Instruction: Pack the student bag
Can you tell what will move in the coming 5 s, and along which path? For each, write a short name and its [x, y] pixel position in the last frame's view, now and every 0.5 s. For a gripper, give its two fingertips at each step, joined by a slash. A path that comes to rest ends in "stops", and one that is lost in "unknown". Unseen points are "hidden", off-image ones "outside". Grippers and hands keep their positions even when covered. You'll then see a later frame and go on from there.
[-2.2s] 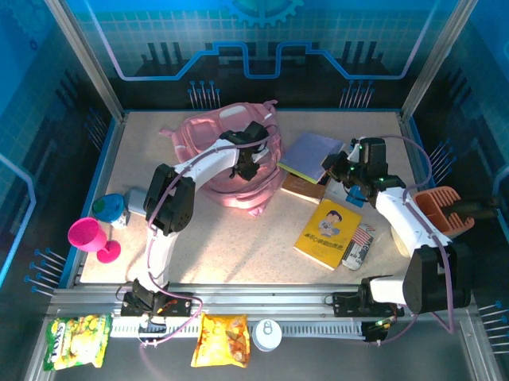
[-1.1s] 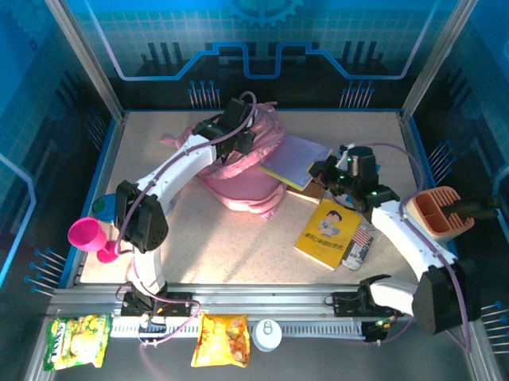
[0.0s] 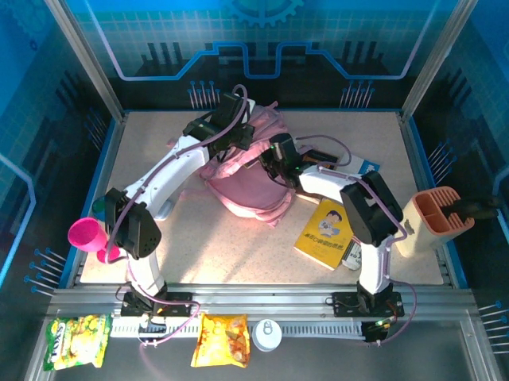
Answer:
pink backpack: [237, 163] [232, 162] [219, 160] [215, 160] stops
brown and black book: [310, 174] [310, 174] [310, 174] [310, 174] [310, 175] [303, 184] [300, 187] [299, 187] stops
robot's left gripper: [242, 132]/[243, 132] [238, 131]/[239, 131] [215, 148]/[221, 149] [211, 153]/[235, 152] [217, 155]/[242, 154] [235, 161]/[258, 160] [267, 171]/[286, 171] [277, 180]/[290, 180] [276, 186]/[287, 187] stops
robot's right gripper: [260, 153]/[261, 155] [254, 160]/[260, 172] [278, 165]/[294, 179] [293, 162]/[314, 172] [287, 159]/[305, 166] [282, 175]/[297, 178] [305, 178]/[319, 184] [313, 193]/[322, 197] [313, 195]/[319, 198] [311, 189]/[317, 192] [311, 189]/[317, 192]

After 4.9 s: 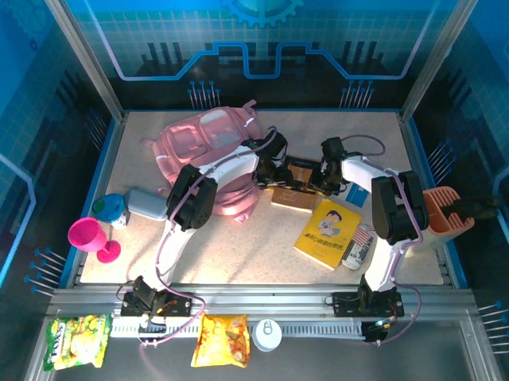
brown and black book: [297, 183] [297, 183] [295, 181] [295, 181] [293, 181] [292, 182] [294, 179] [290, 175] [262, 165] [242, 172] [242, 177]
robot's left gripper: [274, 189]/[288, 188] [279, 181]/[286, 179] [275, 184]/[285, 181] [269, 184]/[281, 182] [270, 187]/[279, 187] [270, 187]/[278, 187] [270, 186]/[280, 186] [249, 158]/[269, 150] [223, 173]/[239, 156] [205, 177]/[218, 159] [215, 188]/[227, 177]
robot's right gripper: [311, 189]/[317, 192] [311, 188]/[316, 191] [310, 188]/[314, 191] [309, 188]/[314, 190] [303, 183]/[309, 185] [305, 183]/[309, 185] [306, 182]/[306, 182] [299, 167]/[299, 168] [266, 150]/[266, 150] [248, 167]/[249, 167] [260, 177]/[263, 178]

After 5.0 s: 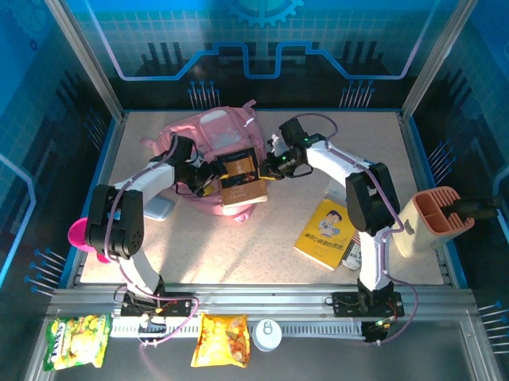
brown and black book: [242, 177] [242, 177] [245, 175] [235, 152] [235, 154] [235, 158] [239, 162] [268, 154] [293, 153] [301, 157] [302, 161]
robot's left gripper: [215, 188]/[227, 177] [224, 185]/[231, 177] [231, 176]/[233, 174] [226, 155]/[227, 153] [227, 160]/[228, 157] [227, 162]/[228, 160] [227, 169]/[228, 166] [219, 171]/[235, 159] [220, 169]/[243, 173] [225, 176]/[240, 183] [226, 176]/[233, 182]
robot's right gripper: [260, 177]/[262, 178] [261, 182]/[264, 183] [269, 180]/[278, 184] [269, 169]/[281, 184] [256, 165]/[263, 186] [249, 163]/[253, 180] [250, 169]/[251, 173] [276, 163]/[277, 165] [307, 160]/[308, 162] [312, 166]/[313, 168] [312, 169]/[314, 171]

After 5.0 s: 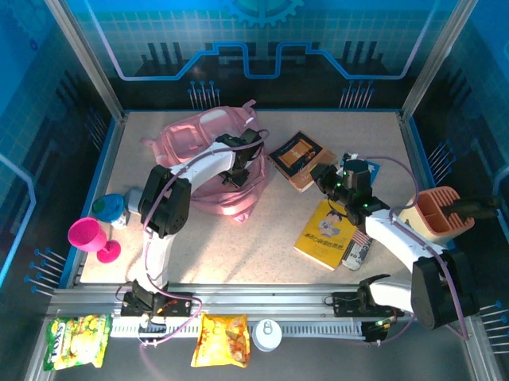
pink backpack: [212, 160] [213, 158] [221, 163] [230, 164] [233, 164] [234, 164] [229, 164] [224, 164] stops
brown and black book: [302, 161] [315, 158] [301, 170] [264, 160] [244, 154] [234, 154] [232, 158] hidden hidden hidden hidden
yellow book: [328, 233] [328, 233] [328, 233] [328, 233] [328, 233] [328, 233] [328, 233] [328, 233] [328, 233] [315, 221] [306, 212]
robot's left gripper: [226, 176]/[233, 182] [228, 164]/[229, 164] [230, 147]/[230, 147] [240, 141]/[241, 141] [241, 138]/[241, 138] [240, 137]/[240, 137] [236, 138]/[237, 138] [221, 158]/[242, 160] [229, 156]/[253, 158] [231, 159]/[255, 160] [248, 172]/[271, 168]
robot's right gripper: [312, 169]/[314, 171] [324, 167]/[325, 169] [312, 178]/[314, 180] [272, 174]/[274, 176] [259, 161]/[260, 163] [244, 157]/[247, 161] [255, 164]/[264, 177] [298, 182]/[318, 195] [307, 203]/[329, 215] [287, 195]/[306, 201] [297, 187]/[315, 193]

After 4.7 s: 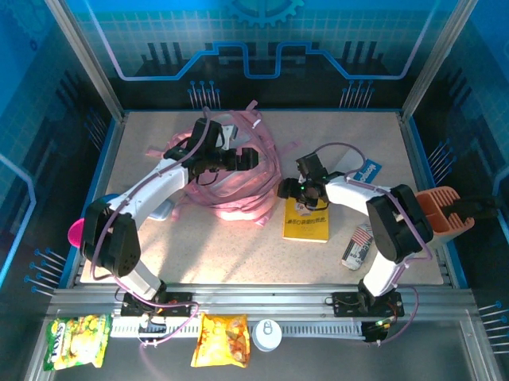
yellow book: [306, 212] [306, 212] [306, 212] [306, 212] [306, 212] [308, 211] [311, 210] [304, 200] [290, 185] [276, 170] [263, 159]
robot's left gripper: [233, 161]/[256, 160] [262, 185]/[284, 181] [279, 206]/[296, 203] [281, 208]/[294, 207] [283, 211]/[296, 210] [284, 213]/[299, 211] [287, 214]/[298, 212] [296, 205]/[304, 203] [294, 199]/[296, 198] [257, 165]/[259, 164] [241, 158]/[242, 157]
robot's right gripper: [282, 193]/[300, 198] [312, 197]/[330, 203] [322, 211]/[334, 216] [322, 212]/[331, 215] [321, 212]/[329, 215] [321, 212]/[329, 215] [323, 211]/[330, 214] [322, 209]/[327, 212] [318, 206]/[326, 212] [311, 182]/[322, 199] [283, 171]/[288, 191]

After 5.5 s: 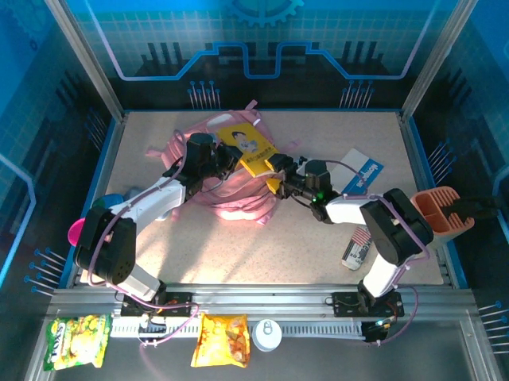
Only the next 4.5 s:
pink backpack: [224, 164] [224, 164] [224, 164] [224, 164] [224, 164] [224, 164] [224, 164] [228, 165] [232, 166] [234, 167]
yellow book: [250, 148] [253, 153] [270, 157] [310, 159] [320, 166] [321, 167] [327, 168] [304, 171] [281, 174] [269, 175]
robot's left gripper: [241, 155]/[242, 154] [242, 156]/[243, 154] [233, 164]/[245, 153] [235, 170]/[256, 173] [242, 176]/[255, 184] [244, 178]/[250, 182] [246, 172]/[247, 172] [240, 149]/[241, 149] [245, 147]/[246, 147] [244, 144]/[244, 144]
robot's right gripper: [266, 161]/[267, 179] [265, 162]/[265, 171] [280, 168]/[281, 170] [323, 165]/[324, 167] [329, 175]/[331, 177] [329, 175]/[331, 177] [335, 175]/[336, 177] [325, 174]/[327, 176] [294, 179]/[295, 181] [276, 177]/[278, 178]

